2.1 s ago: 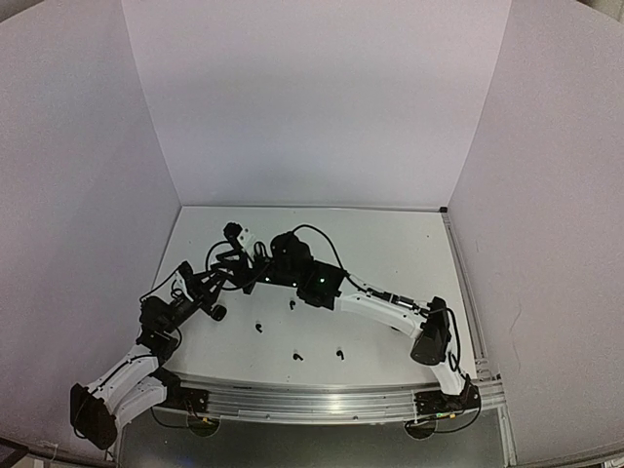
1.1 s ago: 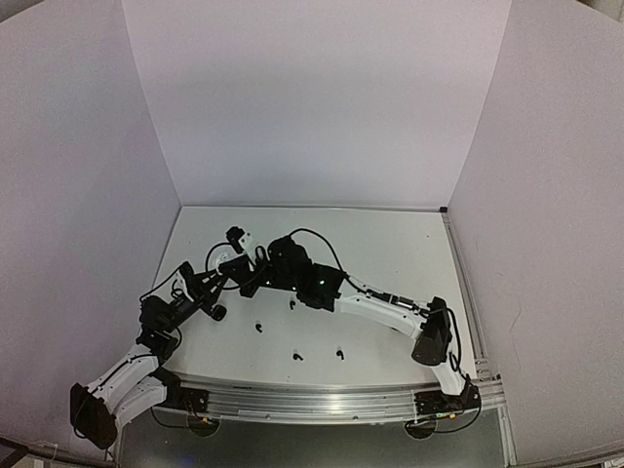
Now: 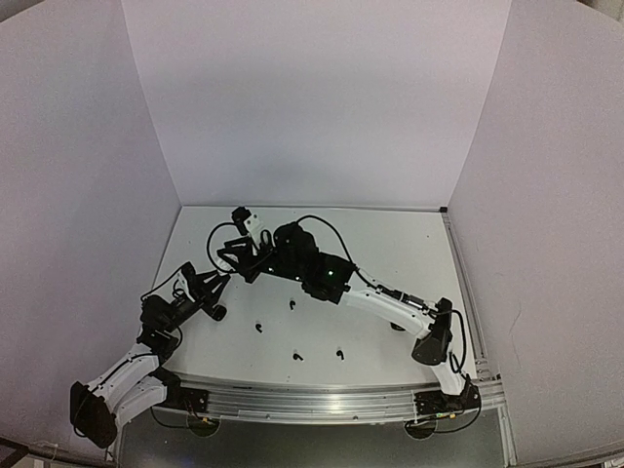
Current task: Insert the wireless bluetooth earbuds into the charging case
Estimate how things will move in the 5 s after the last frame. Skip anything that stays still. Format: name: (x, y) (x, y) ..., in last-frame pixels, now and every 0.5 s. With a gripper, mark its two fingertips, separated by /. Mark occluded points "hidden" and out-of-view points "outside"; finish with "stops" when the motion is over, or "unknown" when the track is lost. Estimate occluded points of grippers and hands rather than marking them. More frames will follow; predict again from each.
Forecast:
white charging case: (226, 264) (227, 265) (227, 265) (227, 265) (228, 264) (229, 264) (230, 265) (233, 270) (239, 286) (244, 300) (248, 294)
left gripper: (222, 271)/(230, 276) (223, 271)/(231, 276) (223, 271)/(231, 277) (224, 271)/(231, 277) (224, 270)/(232, 276) (225, 270)/(233, 276) (226, 270)/(233, 276) (229, 275)/(237, 281) (236, 288)/(242, 295) (240, 297)/(246, 307) (245, 293)/(248, 302)
right gripper: (217, 254)/(218, 251) (218, 258)/(219, 255) (219, 262)/(221, 259) (220, 262)/(222, 259) (220, 263)/(222, 260) (221, 266)/(223, 263) (221, 271)/(223, 268) (224, 270)/(225, 266) (229, 265)/(230, 262) (236, 284)/(238, 281) (246, 285)/(245, 280)

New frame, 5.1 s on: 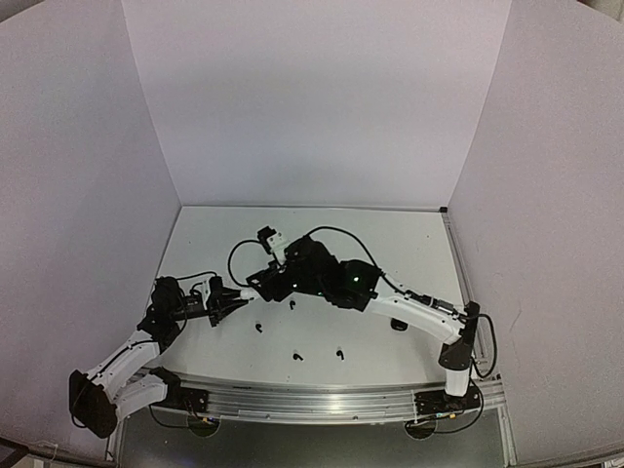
white charging case: (250, 292) (250, 280) (251, 276) (250, 276) (257, 274) (324, 270) (364, 269) (368, 272) stops
left gripper: (246, 292)/(249, 301) (244, 279)/(249, 289) (244, 276)/(249, 285) (243, 276)/(248, 286) (246, 268)/(249, 295) (242, 269)/(253, 293) (242, 269)/(257, 291) (244, 266)/(259, 288) stops
right gripper: (248, 283)/(247, 278) (254, 286)/(259, 274) (252, 287)/(255, 278) (249, 286)/(249, 279) (257, 283)/(255, 277) (327, 275)/(322, 270) (370, 273)/(363, 268) (372, 277)/(367, 272) (376, 279)/(366, 272) (384, 294)/(374, 282) (394, 323)/(391, 306)

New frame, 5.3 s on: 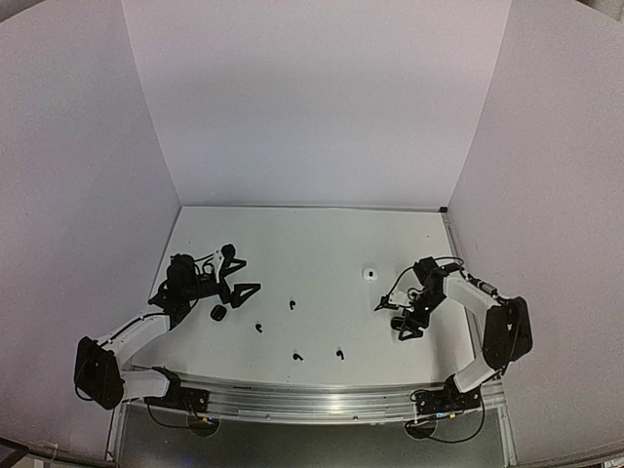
black charging case: (399, 323) (399, 323) (399, 323) (397, 323) (395, 321) hidden (275, 256) (263, 258) (258, 260) (259, 264) (263, 274)
left gripper: (247, 262)/(261, 286) (248, 263)/(261, 287) (248, 264)/(261, 288) (248, 264)/(261, 288) (247, 262)/(261, 284) (248, 259)/(258, 279) (250, 258)/(256, 276) (253, 254)/(255, 271) (256, 255)/(256, 265) (258, 259)/(258, 268) (261, 267)/(261, 277)
right gripper: (400, 338)/(401, 318) (396, 335)/(398, 317) (397, 337)/(397, 319) (395, 332)/(395, 318) (374, 305)/(375, 291) (317, 269)/(321, 255) (271, 262)/(277, 247) (260, 263)/(265, 249) (255, 266)/(261, 248) (263, 271)/(266, 254) (276, 277)/(277, 267)

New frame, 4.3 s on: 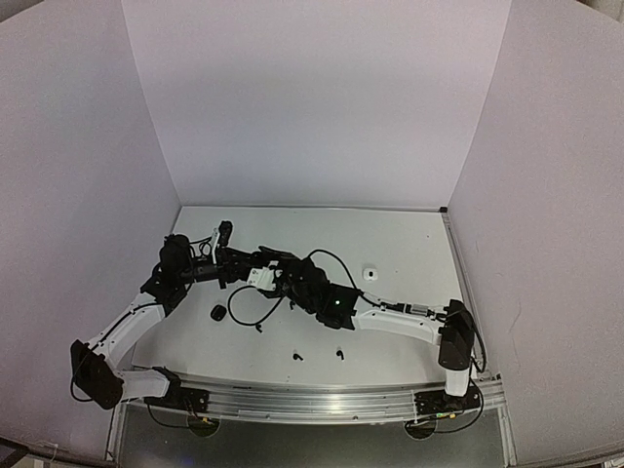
black charging case: (257, 260) (262, 272) (264, 277) (263, 276) (262, 278) (259, 285) (257, 290) stops
left gripper: (256, 256)/(256, 264) (260, 265)/(260, 276) (262, 270)/(261, 280) (261, 269)/(260, 280) (259, 278)/(258, 293) (257, 287)/(257, 301) (256, 289)/(256, 299) (256, 289)/(257, 298) (256, 290)/(257, 300) stops
right gripper: (254, 270)/(259, 247) (279, 272)/(278, 267) (269, 287)/(275, 268) (260, 284)/(265, 272) (257, 285)/(260, 275) (256, 291)/(259, 281) (256, 295)/(259, 286) (257, 296)/(260, 285) (258, 298)/(260, 290) (258, 299)/(260, 293) (258, 289)/(259, 283)

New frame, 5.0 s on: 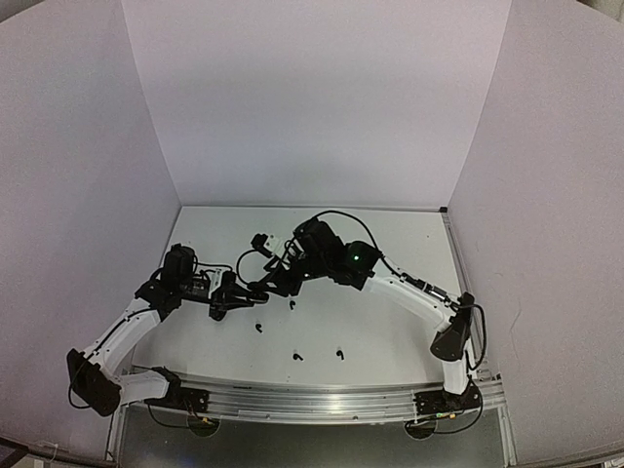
black charging case: (258, 292) (258, 291) (258, 290) (258, 288) (258, 284) (256, 281) stops
left gripper: (256, 294)/(254, 304) (257, 293)/(256, 303) (257, 292)/(256, 303) (257, 291)/(257, 302) (256, 287)/(257, 298) (254, 285)/(255, 294) stops
right gripper: (258, 289)/(259, 283) (260, 289)/(261, 280) (262, 288)/(262, 277) (262, 273)/(263, 268) (296, 282)/(296, 277) (330, 339)/(334, 336) (331, 354)/(342, 351) (333, 358)/(345, 355) (335, 358)/(343, 356) (335, 354)/(340, 352) (311, 309)/(314, 306)

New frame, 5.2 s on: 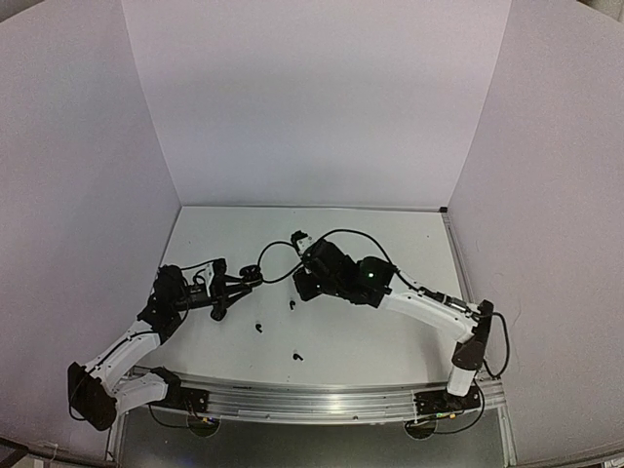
black charging case: (252, 276) (247, 268) stops
left gripper: (250, 280)/(253, 290) (245, 272)/(250, 281) stops
right gripper: (296, 282)/(297, 278) (249, 260)/(251, 256) (246, 261)/(248, 258) (249, 258)/(251, 254) (245, 262)/(247, 258) stops

